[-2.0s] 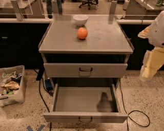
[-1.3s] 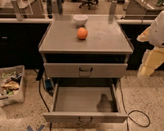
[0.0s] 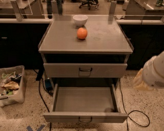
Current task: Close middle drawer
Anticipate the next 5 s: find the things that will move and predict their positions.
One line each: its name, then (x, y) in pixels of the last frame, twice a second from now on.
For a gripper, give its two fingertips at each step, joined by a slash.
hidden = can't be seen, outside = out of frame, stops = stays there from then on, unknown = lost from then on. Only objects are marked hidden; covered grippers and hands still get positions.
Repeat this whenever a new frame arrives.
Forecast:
grey drawer with black handle: (85, 102) (85, 102) (85, 102) (85, 102) (85, 102) (85, 102) (85, 102) (85, 102) (85, 100) (85, 100) (85, 97)
robot gripper with yellow fingers: (133, 83)/(134, 86) (126, 103)/(127, 106) (121, 109)/(122, 112) (114, 111)/(115, 114) (106, 115)/(107, 117) (102, 119)/(103, 121) (101, 126)/(103, 129) (98, 125)/(100, 127) (95, 120)/(96, 123) (94, 119)/(95, 121) (94, 114)/(95, 116)

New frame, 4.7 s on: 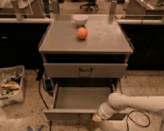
grey drawer with black handle: (85, 100) (85, 96) (85, 94) (85, 93) (85, 91) (85, 89) (85, 87) (85, 85) (85, 85) (85, 84) (86, 82)
robot gripper with yellow fingers: (93, 118)/(94, 120) (94, 111)/(95, 114) (95, 109)/(96, 112) (94, 108)/(95, 110) (94, 105)/(95, 108) (95, 102)/(96, 104) (96, 98)/(97, 100) (99, 94)/(100, 96) stops

